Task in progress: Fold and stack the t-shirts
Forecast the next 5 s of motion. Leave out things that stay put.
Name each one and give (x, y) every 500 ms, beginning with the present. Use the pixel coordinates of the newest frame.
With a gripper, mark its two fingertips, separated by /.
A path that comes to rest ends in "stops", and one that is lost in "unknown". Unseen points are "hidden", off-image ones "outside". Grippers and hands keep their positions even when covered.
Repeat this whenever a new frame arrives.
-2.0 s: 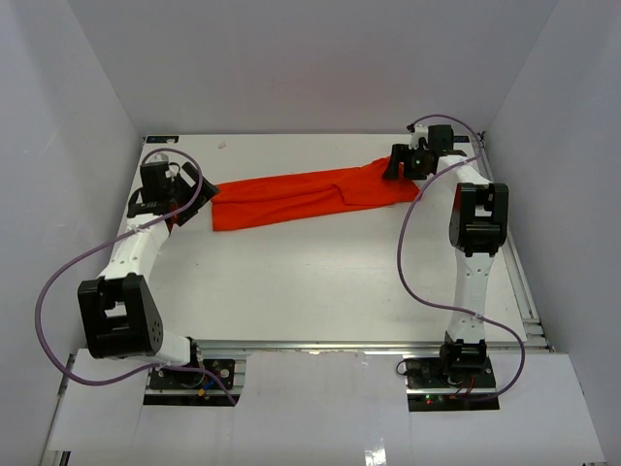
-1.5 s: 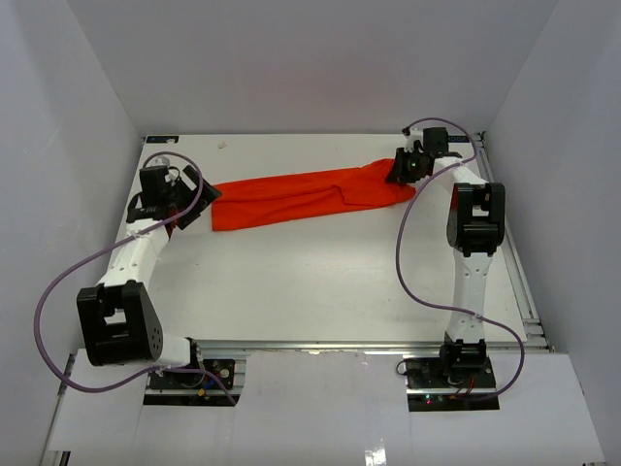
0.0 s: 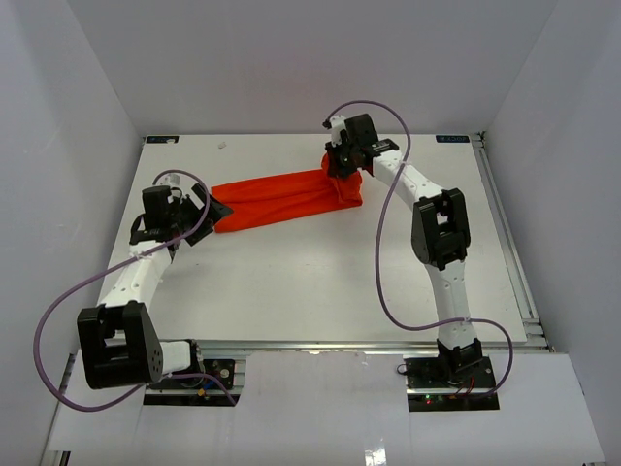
red t-shirt: (288, 197) (286, 197) (286, 197) (285, 197) (281, 198) (278, 198) stops
robot's left gripper: (212, 228)/(231, 210) (213, 230)/(231, 212) (213, 232)/(232, 215) (214, 235)/(232, 218) (214, 236)/(232, 218) (214, 238)/(233, 220) (214, 238)/(233, 220) (242, 218)/(258, 205) (288, 186)/(300, 183) (291, 162)/(304, 159) (297, 169)/(310, 167)
robot's right gripper: (330, 174)/(331, 173) (320, 176)/(321, 176) (319, 183)/(320, 182) (316, 180)/(317, 180) (309, 180)/(310, 180) (298, 180)/(304, 178) (273, 173)/(287, 168) (327, 154)/(333, 152) (326, 180)/(328, 179) (327, 198)/(328, 198) (328, 197)/(328, 197)

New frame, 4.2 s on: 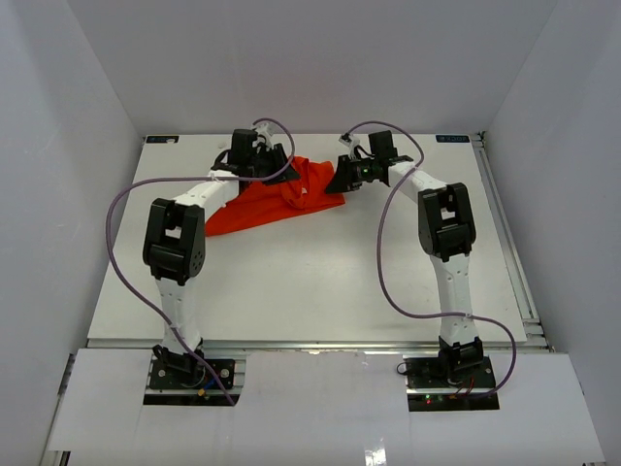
robot's left gripper: (291, 179)/(300, 177) (293, 163)/(307, 160) (296, 168)/(306, 166) (296, 168)/(296, 168) (272, 177)/(272, 177) (256, 177)/(276, 171) (268, 181)/(285, 175) (286, 207)/(300, 202) (292, 206)/(296, 205) (286, 206)/(286, 206) (277, 209)/(277, 209)

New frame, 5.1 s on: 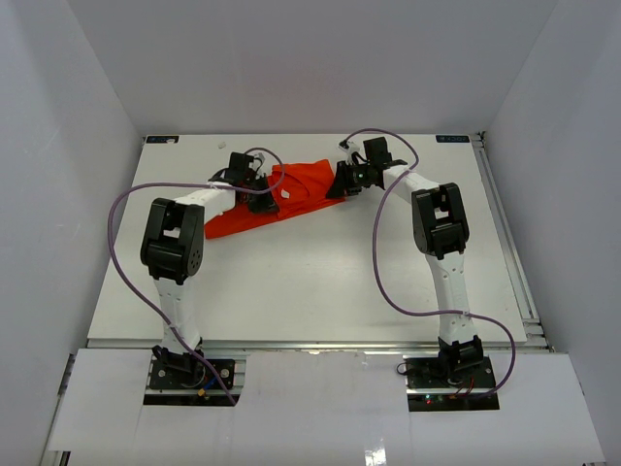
red t-shirt: (275, 197) (275, 197) (275, 197) (275, 197) (275, 198) (275, 199) (270, 205) (271, 199) (282, 195) (292, 192) (292, 193)
robot's left gripper: (277, 210)/(277, 210) (249, 195)/(269, 185) (201, 234)/(221, 215) (195, 216)/(214, 198) (208, 209)/(218, 199) (214, 210)/(215, 208) (209, 220)/(211, 219) (227, 181)/(228, 179) (275, 167)/(276, 165) (281, 157)/(283, 156) (291, 169)/(292, 168)
robot's right gripper: (327, 197)/(328, 197) (327, 197)/(328, 197) (329, 196)/(334, 193) (337, 197)/(344, 191) (341, 200)/(348, 194) (342, 199)/(349, 194) (337, 177)/(349, 172) (336, 181)/(348, 176) (337, 183)/(349, 178) stops

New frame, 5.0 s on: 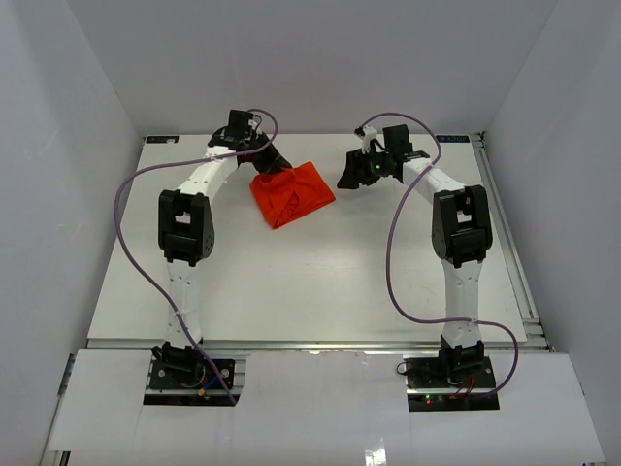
robot's left gripper: (289, 168)/(291, 167) (296, 166)/(298, 165) (298, 172)/(303, 166) (301, 155)/(313, 142) (264, 156)/(280, 143) (218, 204)/(237, 189) (219, 217)/(237, 202) (222, 217)/(240, 202) (227, 219)/(244, 204) (234, 213)/(250, 199) (262, 195)/(278, 185)
robot's right gripper: (338, 185)/(350, 181) (339, 194)/(351, 189) (339, 194)/(351, 189) (339, 194)/(349, 186) (310, 189)/(310, 163) (282, 190)/(284, 166) (283, 179)/(284, 175) (303, 183)/(303, 183) (325, 182)/(326, 181) (338, 191)/(339, 187) (306, 162)/(314, 156)

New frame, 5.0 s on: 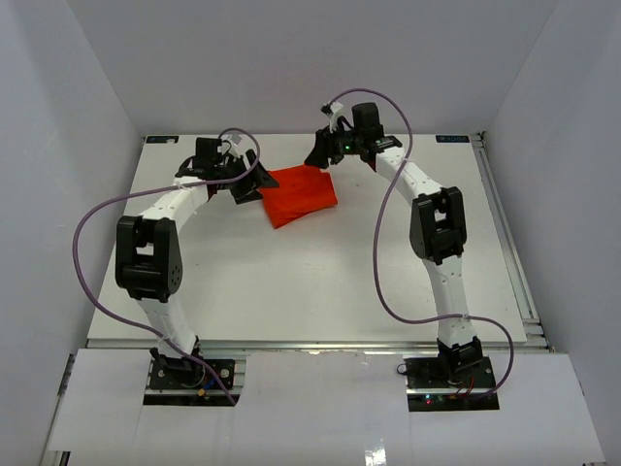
robot's left gripper: (262, 195)/(278, 184) (263, 199)/(279, 189) (262, 208)/(278, 197) (261, 210)/(278, 200) (261, 213)/(278, 202) (261, 214)/(278, 203) (261, 215)/(277, 204) (261, 215)/(277, 205) (261, 215)/(277, 205) (266, 182)/(282, 174) (288, 183)/(299, 175)
robot's right gripper: (306, 162)/(314, 156) (310, 166)/(319, 165) (311, 173)/(319, 172) (311, 173)/(321, 171) (311, 164)/(323, 161) (310, 163)/(321, 160) (313, 167)/(319, 166) (313, 159)/(314, 159) (311, 156)/(312, 156) (320, 162)/(330, 158) (305, 182)/(306, 181)

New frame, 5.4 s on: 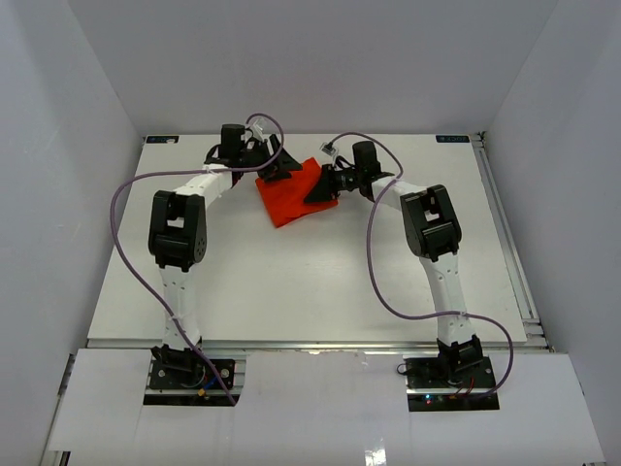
robot's left gripper: (291, 175)/(302, 168) (287, 185)/(297, 176) (274, 176)/(283, 166) (267, 165)/(276, 155) (291, 191)/(299, 184) (293, 209)/(301, 201) (292, 213)/(300, 206) (291, 199)/(299, 192) (294, 208)/(301, 201) (295, 228)/(302, 220) (293, 230)/(300, 222)
robot's right gripper: (303, 200)/(304, 200) (308, 200)/(309, 200) (311, 201)/(313, 201) (309, 177)/(310, 176) (298, 160)/(299, 161) (301, 171)/(302, 172) (307, 173)/(308, 173) (314, 168)/(315, 169) (308, 170)/(309, 170) (309, 182)/(310, 183) (313, 184)/(314, 184)

